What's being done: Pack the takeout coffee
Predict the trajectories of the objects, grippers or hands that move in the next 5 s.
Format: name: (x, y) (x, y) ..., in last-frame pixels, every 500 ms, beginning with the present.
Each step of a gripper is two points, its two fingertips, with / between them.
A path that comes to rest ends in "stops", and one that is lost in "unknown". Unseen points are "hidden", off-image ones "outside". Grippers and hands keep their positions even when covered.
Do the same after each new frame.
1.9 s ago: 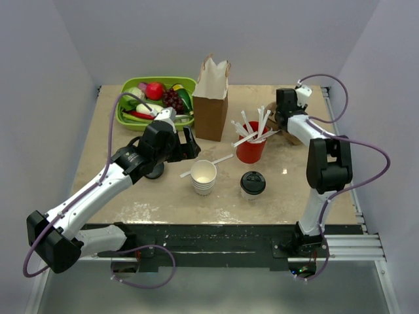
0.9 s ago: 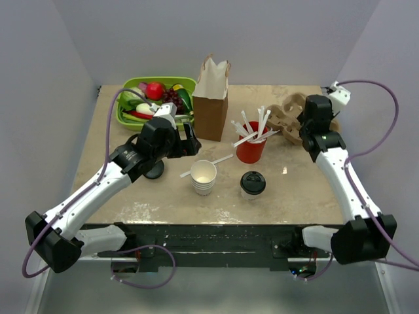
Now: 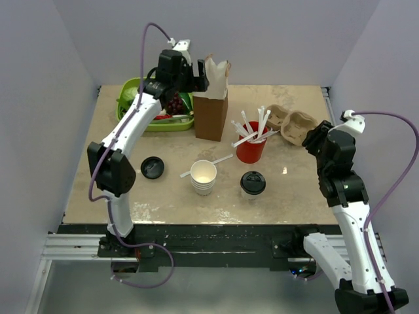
brown paper bag: (211, 102) (210, 105) (193, 129) (183, 148) (182, 155) (180, 156) (179, 157) (180, 159) (179, 158) (178, 156) (183, 152)
cardboard cup carrier: (299, 128) (297, 128) (286, 118) (258, 111) (218, 117) (181, 138) (171, 146) (172, 148) (174, 142) (175, 137) (178, 137)
stack of white paper cups: (204, 177) (204, 177) (204, 178) (206, 179) (211, 181) stops
robot's left gripper: (187, 82)/(208, 82) (195, 93)/(195, 93) (177, 120)/(177, 120) (164, 140)/(164, 140) (169, 148)/(169, 148) (162, 148)/(162, 148) (161, 149)/(161, 149) (163, 152)/(163, 152) (162, 152)/(162, 152) (163, 153)/(163, 153) (159, 149)/(162, 149)
robot's right gripper: (310, 132)/(320, 137) (308, 130)/(318, 135) (294, 118)/(304, 120) (271, 103)/(279, 100) (224, 113)/(228, 106) (175, 140)/(173, 130) (167, 144)/(166, 137) (171, 143)/(171, 138) (180, 134)/(181, 129) (177, 133)/(180, 128) (181, 136)/(183, 131)

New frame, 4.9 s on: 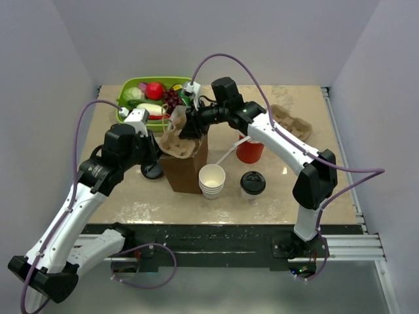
cardboard cup carrier: (178, 137) (180, 136) (183, 136) (187, 139) (186, 144) (186, 150) (187, 152) (187, 152) (183, 150) (181, 148) (181, 147)
white wrapped straw: (215, 166) (215, 166) (216, 166) (216, 166) (216, 167) (217, 168) (217, 170) (219, 176) (222, 180) (223, 183) (224, 183)
robot's right gripper: (180, 136)/(182, 130) (185, 135)/(187, 129) (185, 127)/(190, 124) (194, 134)/(198, 129) (189, 140)/(192, 134) (188, 144)/(192, 137) (187, 153)/(196, 139) (181, 142)/(194, 124) (181, 136)/(196, 118) (184, 138)/(199, 121) (189, 125)/(208, 107)

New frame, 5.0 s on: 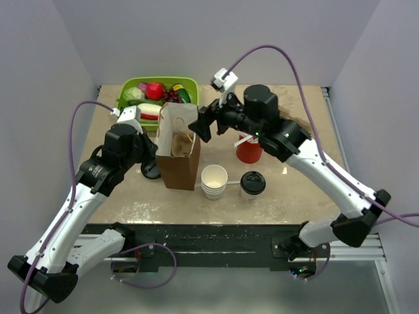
coffee cup with black lid: (253, 185) (253, 185) (253, 185) (253, 185) (253, 185) (253, 186) (251, 182) (251, 174) (247, 155) (218, 107) (184, 96)
robot's left gripper: (156, 146)/(156, 146) (154, 148)/(155, 148) (144, 148)/(166, 145) (142, 143)/(166, 140) (143, 143)/(166, 140) (144, 143)/(167, 140) (144, 143)/(167, 140) (144, 143)/(167, 140) (139, 138)/(163, 132) (152, 127)/(156, 125) (152, 126)/(153, 125)
robot's right gripper: (189, 125)/(208, 107) (246, 107)/(273, 104) (258, 158)/(282, 156) (257, 177)/(271, 176) (259, 177)/(268, 177) (257, 176)/(264, 176) (259, 177)/(261, 176) (262, 171)/(264, 171) (259, 151)/(261, 150) (239, 105)/(241, 105) (190, 88)/(192, 87)

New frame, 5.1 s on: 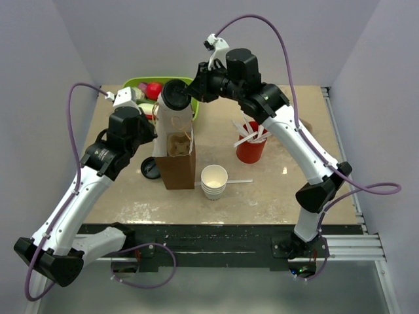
brown paper bag: (175, 146) (175, 146) (175, 146) (176, 146) (177, 146) (178, 148) (180, 149) (181, 149) (182, 149) (183, 149) (185, 149)
coffee cup with black lid: (175, 97) (178, 108) (177, 116) (177, 117) (178, 122) (179, 129) (181, 138) (184, 140) (186, 140) (189, 139) (190, 139)
robot's left gripper: (152, 125)/(152, 125) (147, 128)/(161, 124) (156, 135)/(161, 134) (160, 137)/(160, 137) (164, 139)/(164, 139) stops
robot's right gripper: (187, 89)/(189, 89) (188, 99)/(190, 98) (184, 104)/(185, 103) (183, 106)/(185, 105) (185, 111)/(186, 110) (184, 122)/(186, 121) (187, 129)/(189, 128) (189, 131)/(191, 131) (187, 131)/(195, 129) (182, 128)/(197, 124) (177, 112)/(196, 106)

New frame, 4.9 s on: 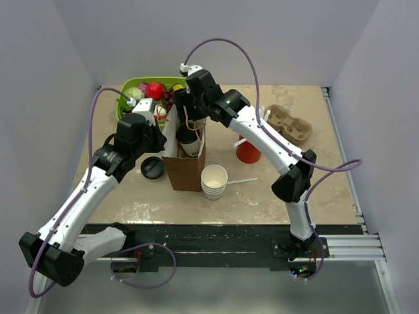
coffee cup with black lid: (189, 140) (192, 138) (191, 152) (189, 152) stops
stack of white paper cups: (214, 182) (221, 184) (234, 190) stops
white wrapped straw: (249, 137) (249, 137) (249, 137) (249, 137) (249, 137) (249, 137) (249, 137) (248, 137) (249, 134) (251, 122) (254, 94)
robot's right gripper: (179, 116)/(197, 110) (193, 107)/(217, 98) (240, 100)/(265, 95) (227, 119)/(245, 109) (227, 125)/(243, 113) (229, 125)/(245, 112) (230, 125)/(243, 114) (229, 125)/(233, 121) (236, 113)/(237, 113) (249, 98)/(249, 98) (263, 79)/(263, 79)

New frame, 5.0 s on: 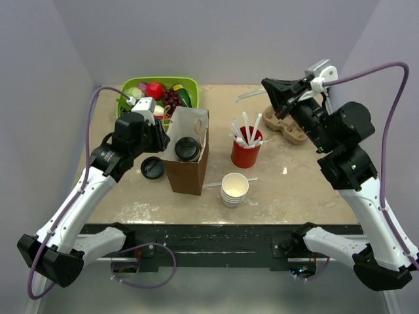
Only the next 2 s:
white wrapped straw: (254, 94) (202, 122) (183, 147) hidden hidden
robot's right gripper: (263, 79)/(263, 79) (211, 102)/(211, 102) (175, 136)/(178, 128) (190, 117)/(213, 99) (274, 100)/(300, 107)

